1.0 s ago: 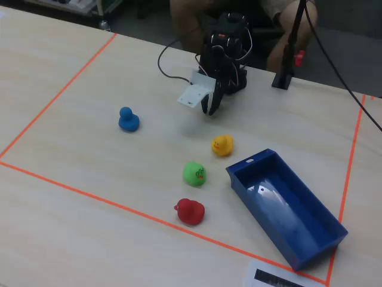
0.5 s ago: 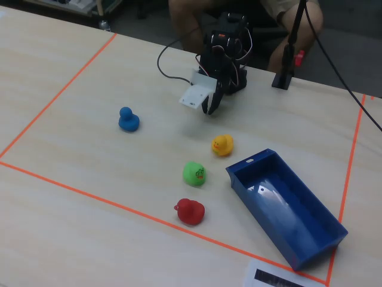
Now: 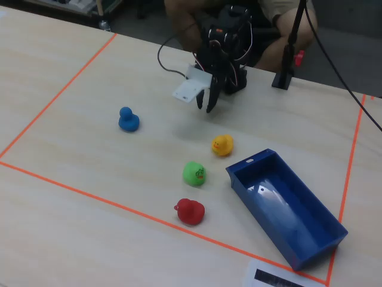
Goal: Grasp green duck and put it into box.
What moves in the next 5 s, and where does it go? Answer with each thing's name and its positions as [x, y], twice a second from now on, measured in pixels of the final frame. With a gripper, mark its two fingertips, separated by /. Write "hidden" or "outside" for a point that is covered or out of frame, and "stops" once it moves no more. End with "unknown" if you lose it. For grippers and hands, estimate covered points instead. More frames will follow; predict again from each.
green rubber duck: [195, 173] [195, 173] [195, 173] [195, 173] [195, 173] [203, 164] [211, 154] [222, 149] [242, 163] [263, 176] [267, 184]
gripper: [201, 111]/[205, 113] [191, 105]/[203, 110] [194, 138]/[206, 145] [198, 156]/[211, 164] [198, 163]/[210, 171] [194, 168]/[206, 177] [193, 170]/[197, 172] [233, 141]/[237, 142] [275, 152]/[279, 153] [272, 173]/[277, 175] [269, 169]/[280, 172]

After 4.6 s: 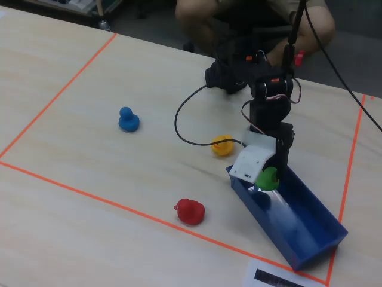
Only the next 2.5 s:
green rubber duck: [267, 179] [267, 185] [267, 191] stops
gripper: [269, 176]/[276, 178] [266, 157]/[269, 158] [200, 89]/[200, 89] [198, 107]/[198, 108] [204, 118]/[204, 118] [207, 115]/[209, 115]

